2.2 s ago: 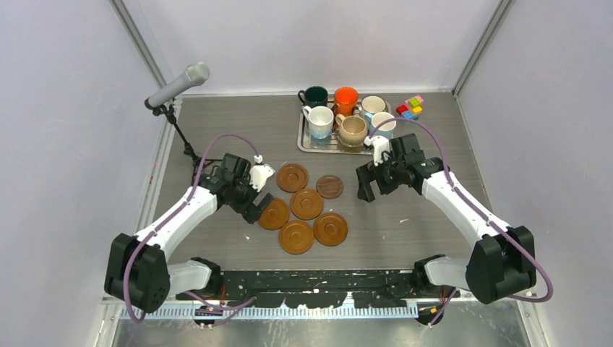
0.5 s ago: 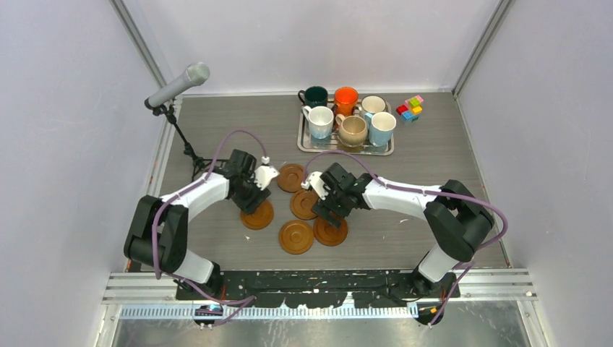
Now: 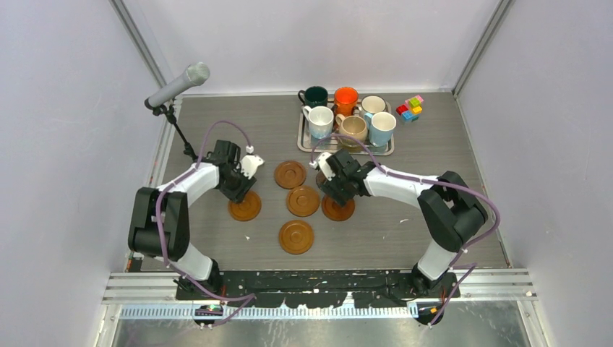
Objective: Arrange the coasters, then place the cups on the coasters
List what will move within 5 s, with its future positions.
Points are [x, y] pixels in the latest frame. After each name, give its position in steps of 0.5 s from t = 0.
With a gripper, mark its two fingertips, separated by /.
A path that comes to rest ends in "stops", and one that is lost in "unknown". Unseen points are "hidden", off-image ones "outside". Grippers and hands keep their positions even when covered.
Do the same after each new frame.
brown wooden coaster: [338, 206] [346, 196] stops
brown wooden coaster: [296, 237] [296, 237] [296, 237] [296, 237] [297, 238] [307, 236] [335, 230] [363, 225] [370, 223] stops
robot's left gripper: [234, 194]/[241, 201] [241, 186]/[250, 193] [240, 176]/[257, 190] [241, 183]/[259, 195] [241, 184]/[259, 195] [241, 186]/[259, 197] [243, 186]/[261, 198] [246, 187]/[263, 199] stops
robot's right gripper: [340, 199]/[352, 184] [352, 188]/[364, 176] [334, 194]/[349, 177] [308, 227]/[316, 209] [301, 234]/[308, 218] [311, 235]/[315, 222] [363, 222]/[368, 213] [399, 210]/[406, 203] [379, 207]/[392, 193] [373, 218]/[386, 202] [373, 221]/[386, 205]

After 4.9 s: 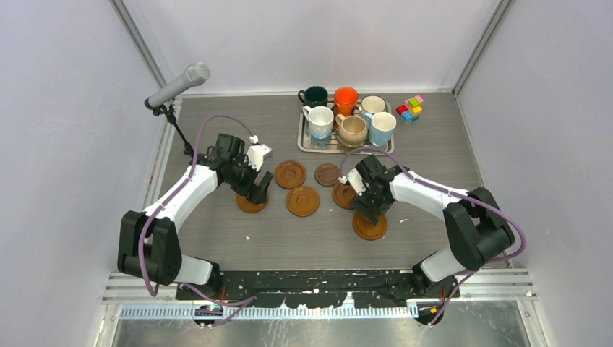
brown wooden coaster: [370, 223] [370, 223] [370, 223] [375, 220] [385, 212] [391, 206] [391, 197] [389, 188] stops
robot's left gripper: [248, 187]/[266, 200] [247, 187]/[265, 201] [245, 189]/[263, 202] [244, 188]/[262, 202] [243, 188]/[261, 202] [245, 186]/[263, 200] [251, 184]/[268, 197] [256, 178]/[273, 191] [268, 170]/[285, 182] [277, 161]/[291, 169] [266, 166]/[273, 172]
robot's right gripper: [372, 221]/[385, 205] [374, 220]/[386, 205] [375, 218]/[388, 207] [378, 217]/[390, 207] [391, 208]/[403, 201] [395, 203]/[406, 196] [394, 190]/[404, 184] [387, 183]/[399, 176] [379, 181]/[391, 175] [373, 179]/[385, 173] [374, 180]/[386, 174]

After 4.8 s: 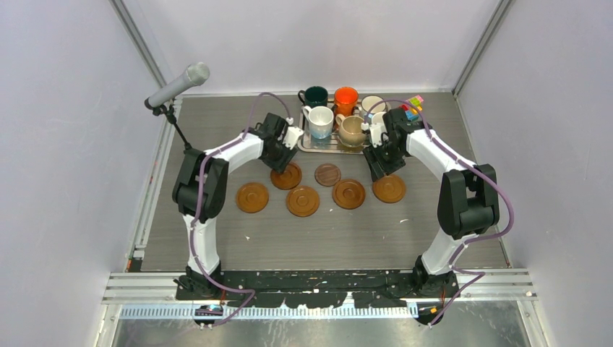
brown wooden coaster: [252, 197] [250, 198] [250, 198] [239, 209] [235, 214] [226, 210] [216, 206] stops
brown wooden coaster: [285, 175] [266, 169] [268, 169] [264, 187] [262, 193] [262, 193] [262, 193] [262, 193] [262, 193] [263, 196] [260, 202]
robot's left gripper: [274, 165]/[281, 171] [260, 165]/[263, 167] [270, 164]/[275, 168] [256, 181]/[268, 193] [238, 198]/[252, 215] [224, 199]/[240, 216] [213, 196]/[230, 211] [216, 184]/[235, 199] [250, 174]/[266, 188] [252, 185]/[263, 197] [247, 190]/[259, 204]
robot's right gripper: [374, 180]/[386, 174] [373, 179]/[385, 173] [372, 180]/[384, 174] [371, 180]/[383, 174] [370, 180]/[382, 174] [370, 184]/[382, 178] [370, 185]/[383, 179] [370, 185]/[383, 179] [367, 185]/[380, 180] [358, 180]/[371, 173] [339, 179]/[351, 171]

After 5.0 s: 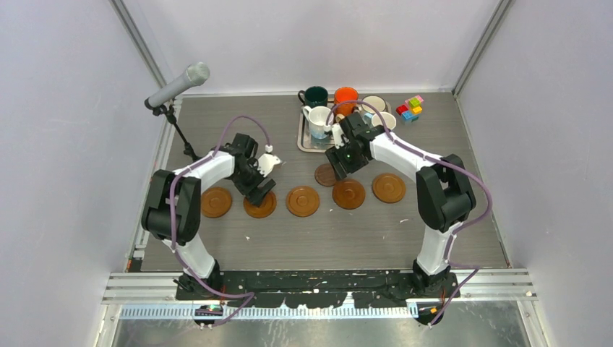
small dark brown coaster: [328, 174] [328, 174] [331, 173] [357, 168] [384, 163] [417, 170] [431, 187] [434, 194] stops
robot's left gripper: [247, 190]/[259, 204] [245, 183]/[262, 200] [243, 179]/[261, 195] [242, 177]/[261, 194] [241, 178]/[259, 195] [242, 181]/[261, 198] [245, 183]/[263, 199] [246, 180]/[265, 196] [263, 150]/[284, 160] [287, 145]/[302, 146] [299, 138]/[305, 138]
robot's right gripper: [338, 178]/[351, 171] [333, 174]/[345, 167] [340, 167]/[350, 162] [367, 163]/[377, 159] [395, 162]/[405, 159] [430, 174]/[441, 172] [440, 194]/[451, 192] [438, 192]/[451, 191] [412, 143]/[426, 144] [390, 139]/[400, 142] [389, 139]/[397, 142]

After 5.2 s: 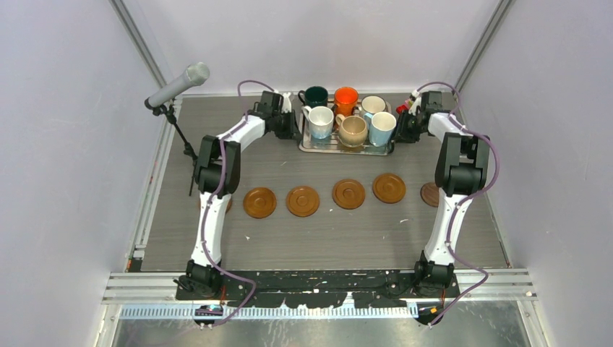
white and pale blue mug: [320, 122] [318, 127] [315, 131] stops
dark green mug: [315, 100] [311, 105] [307, 109] stops
round tan mug: [352, 130] [351, 134] [348, 138] stops
light blue mug: [381, 127] [380, 130] [377, 134] [375, 137] stops
robot's left gripper: [300, 139]/[302, 138] [298, 147]/[300, 146] [292, 156]/[293, 156] [285, 162]/[291, 162] [272, 169]/[288, 169] [258, 165]/[280, 169] [253, 165]/[276, 171] [251, 167]/[274, 173] [251, 167]/[274, 173] [263, 149]/[279, 166] [286, 126]/[289, 148]
robot's right gripper: [389, 139]/[395, 141] [387, 140]/[390, 141] [384, 148]/[387, 149] [383, 153]/[394, 156] [388, 156]/[401, 159] [378, 168]/[394, 168] [376, 171]/[392, 170] [378, 177]/[393, 176] [377, 170]/[393, 168] [368, 153]/[383, 151] [400, 156]/[413, 158]

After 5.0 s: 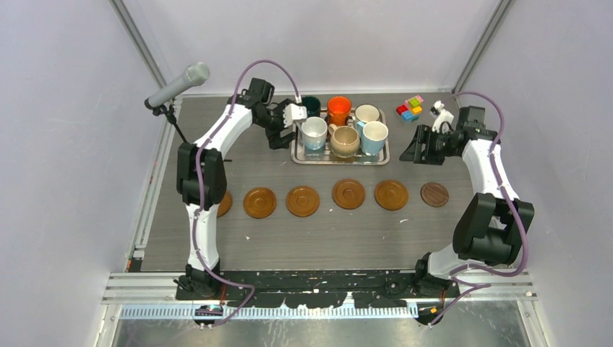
white and pale blue mug: [313, 132] [313, 132] [316, 137] [318, 140] [319, 140] [311, 143] [278, 151] [236, 179] [216, 198] stops
robot's left gripper: [287, 125]/[290, 147] [296, 116]/[296, 138] [304, 126]/[303, 141] [301, 136]/[301, 149] [305, 139]/[306, 146] [299, 147]/[300, 150] [262, 152]/[265, 155] [220, 198]/[223, 201] [204, 212]/[207, 214] stops

